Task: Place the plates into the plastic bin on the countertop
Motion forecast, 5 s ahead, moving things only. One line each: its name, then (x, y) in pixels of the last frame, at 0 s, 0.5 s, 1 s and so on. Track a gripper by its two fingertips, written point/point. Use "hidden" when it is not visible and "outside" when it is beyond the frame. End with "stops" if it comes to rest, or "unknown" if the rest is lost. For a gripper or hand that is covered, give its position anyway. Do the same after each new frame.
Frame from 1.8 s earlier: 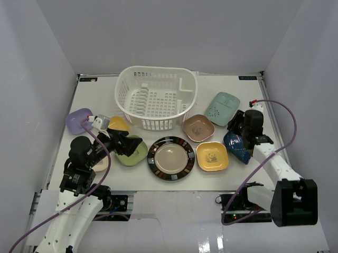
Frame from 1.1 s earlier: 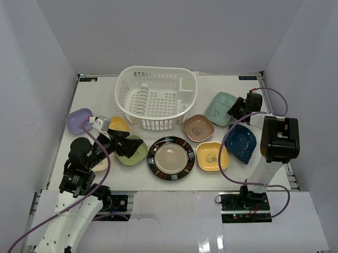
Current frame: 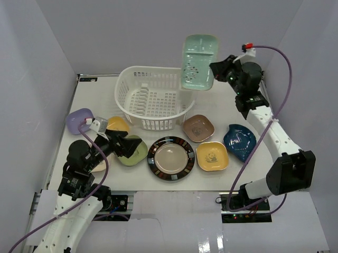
pale teal rectangular plate: (200, 62) (162, 81) (160, 98) (162, 102) (164, 105) stops
dark blue leaf-shaped plate: (240, 143) (240, 143) (240, 143) (240, 143) (240, 143) (240, 143) (241, 142) (245, 136) (229, 117) (174, 81) (164, 92)
robot's left gripper: (128, 132)/(141, 138) (127, 132)/(140, 138) (127, 132)/(140, 137) (127, 132)/(140, 137) (127, 132)/(140, 138) (128, 134)/(141, 142) (129, 136)/(142, 144) (130, 136)/(142, 144) (131, 136)/(144, 143) (123, 139)/(138, 138) (135, 157)/(146, 153)
robot's right gripper: (212, 64)/(212, 64) (173, 80)/(173, 80) (168, 97)/(169, 97) (163, 90)/(169, 90) (222, 102)/(225, 103) (261, 144)/(266, 154) (248, 145)/(253, 151) (255, 145)/(255, 145) (249, 119)/(250, 119) (186, 80)/(186, 80) (173, 93)/(173, 93)

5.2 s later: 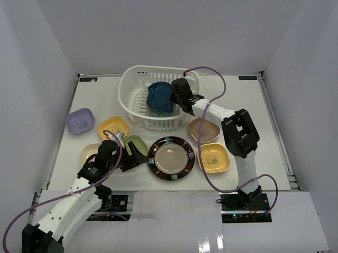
dark blue leaf-shaped plate: (161, 96) (163, 101) (162, 105) (162, 105) (162, 105) (162, 105) (162, 105) (162, 105) (162, 105) hidden hidden
round plate with dark striped rim: (171, 158) (171, 158) (171, 158) (176, 157) (170, 163) (174, 160) (173, 156) (163, 122) (156, 86) (156, 92) (157, 100)
robot's left gripper: (138, 164)/(148, 159) (143, 173)/(154, 168) (153, 170)/(160, 167) (159, 162)/(159, 162) (152, 166)/(152, 166) (154, 162)/(154, 162) (150, 157)/(155, 157) (128, 149)/(141, 140) (114, 168)/(129, 157) (116, 163)/(130, 152) (122, 158)/(130, 153)
robot's right gripper: (173, 96)/(173, 96) (166, 95)/(176, 98) (163, 95)/(174, 95) (179, 142)/(189, 138) (189, 148)/(200, 145) (185, 155)/(195, 151) (187, 154)/(187, 154) (175, 114)/(175, 114) (169, 82)/(169, 82) (168, 94)/(171, 95) (166, 94)/(179, 93)

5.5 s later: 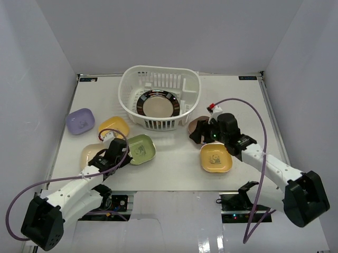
green square plate: (139, 150) (157, 106) (166, 93) (162, 103) (162, 106) (162, 106) (162, 106) (162, 106) (162, 106) (162, 106) hidden
yellow square plate: (216, 158) (216, 158) (214, 148) (210, 124) (180, 102) (162, 98) (161, 104) stops
yellow square plate: (114, 130) (114, 130) (114, 130) (114, 130) (114, 130) (114, 130) (115, 129) (116, 128) (108, 119) (117, 85) (162, 95)
brown square plate: (204, 130) (204, 130) (205, 128) (206, 125) (206, 124) (206, 124) (206, 124) (206, 124) (207, 123) (216, 107) (207, 83)
robot's left gripper: (129, 157)/(129, 157) (138, 112)/(138, 112) (155, 103)/(155, 103) (142, 102)/(154, 99) (105, 107)/(116, 101) (92, 138)/(101, 129) (100, 136)/(105, 131) (104, 132)/(104, 132) (93, 123)/(93, 123) (83, 86)/(83, 86) (149, 97)/(149, 97)
robot's right gripper: (190, 135)/(200, 133) (199, 156)/(208, 154) (202, 160)/(206, 158) (205, 137)/(205, 137) (167, 94)/(167, 94) (148, 98)/(155, 93) (181, 98)/(188, 95) (218, 120)/(228, 122) (220, 124)/(220, 124) (233, 112)/(233, 112) (225, 83)/(225, 83)

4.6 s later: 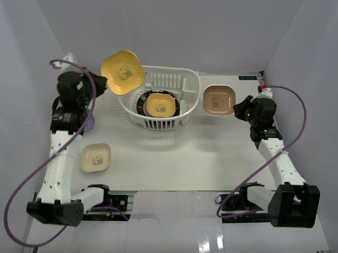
yellow square plate: (123, 72) (162, 98) (161, 104) (161, 104) (161, 104) (161, 104) (161, 104) hidden hidden hidden hidden
brown square plate: (219, 100) (197, 84) (175, 88) (167, 97) (161, 104) stops
purple square plate: (80, 121) (80, 121) (80, 121) (80, 121) (81, 121) (84, 123) (89, 120) (118, 101) (158, 84) (161, 97) (162, 103)
cream square plate: (96, 158) (96, 158) (96, 158) (96, 158) (96, 158) (96, 158) (99, 160) (134, 142) (179, 110) (181, 92) (170, 92)
robot's left gripper: (106, 78)/(106, 78) (149, 98)/(149, 98) (133, 98)/(148, 94) (91, 119)/(102, 108) (76, 132)/(81, 118) (79, 141)/(81, 132) (83, 136)/(83, 136) (94, 96)/(94, 96) (147, 86)/(147, 86) (146, 95)/(146, 95) (131, 96)/(148, 92)
robot's right gripper: (235, 106)/(235, 106) (214, 80)/(214, 80) (189, 92)/(189, 92) (169, 97)/(176, 98) (133, 137)/(140, 131) (115, 161)/(125, 154) (112, 157)/(115, 156) (147, 154)/(147, 154) (200, 110)/(200, 110) (196, 91)/(196, 91) (185, 91)/(185, 91)

